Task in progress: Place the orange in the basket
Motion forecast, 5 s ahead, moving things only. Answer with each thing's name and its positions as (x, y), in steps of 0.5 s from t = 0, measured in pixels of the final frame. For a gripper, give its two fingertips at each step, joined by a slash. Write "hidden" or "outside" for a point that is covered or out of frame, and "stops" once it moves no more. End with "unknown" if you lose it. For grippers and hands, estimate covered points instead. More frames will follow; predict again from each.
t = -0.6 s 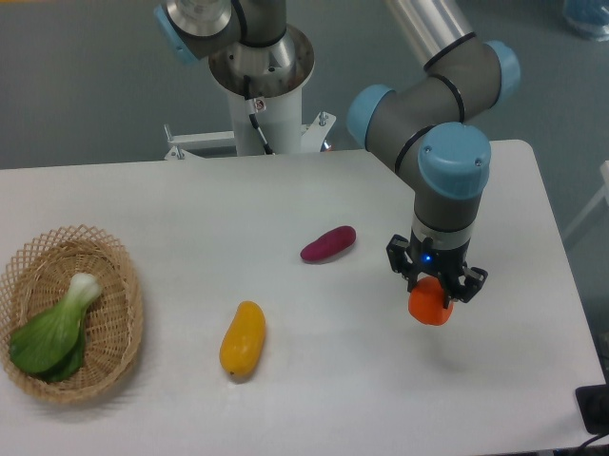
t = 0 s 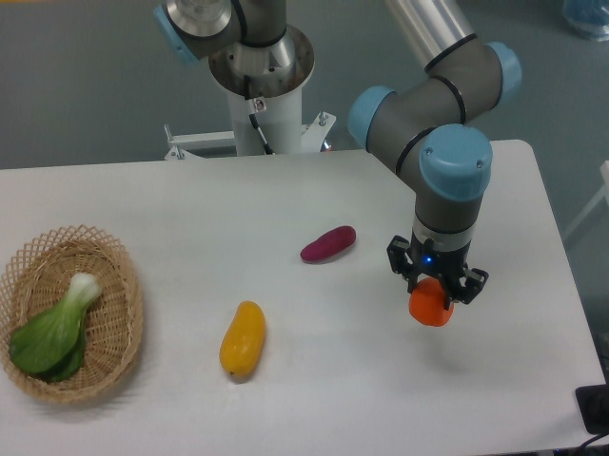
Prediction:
orange: (430, 303) (414, 309) (398, 314) (315, 329) (188, 332) (118, 328) (104, 336) stops
gripper: (446, 303)/(412, 288) (441, 303)/(408, 288) (426, 309)/(395, 293) (340, 329)/(310, 312) (180, 334)/(157, 314) (102, 319)/(84, 297) (101, 330)/(82, 303) (104, 329)/(78, 293) (204, 346)/(164, 319) (332, 337)/(282, 319) (403, 320)/(349, 301)

